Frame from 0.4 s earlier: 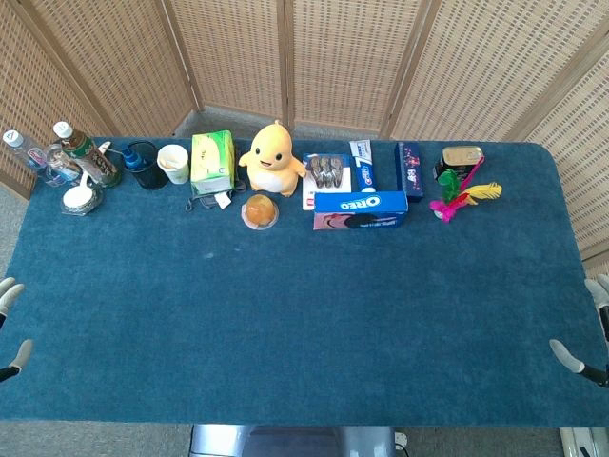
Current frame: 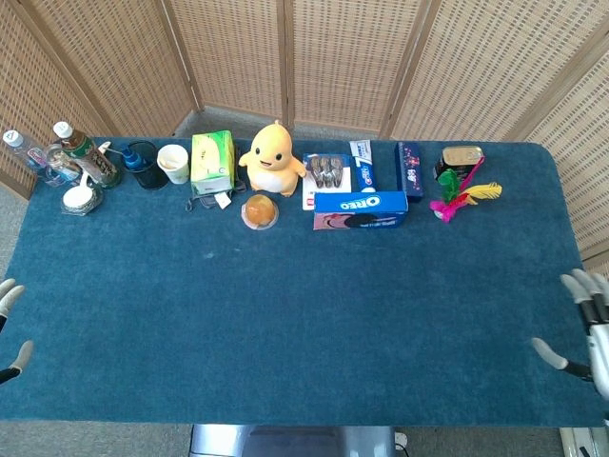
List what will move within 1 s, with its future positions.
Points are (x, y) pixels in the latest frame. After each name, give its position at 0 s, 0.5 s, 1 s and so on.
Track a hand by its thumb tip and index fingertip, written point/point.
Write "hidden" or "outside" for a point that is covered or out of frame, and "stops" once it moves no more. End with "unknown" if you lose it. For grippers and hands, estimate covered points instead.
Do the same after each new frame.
right robot hand: (534, 340)/(562, 277) (442, 316)/(431, 268) (367, 328)/(334, 297)

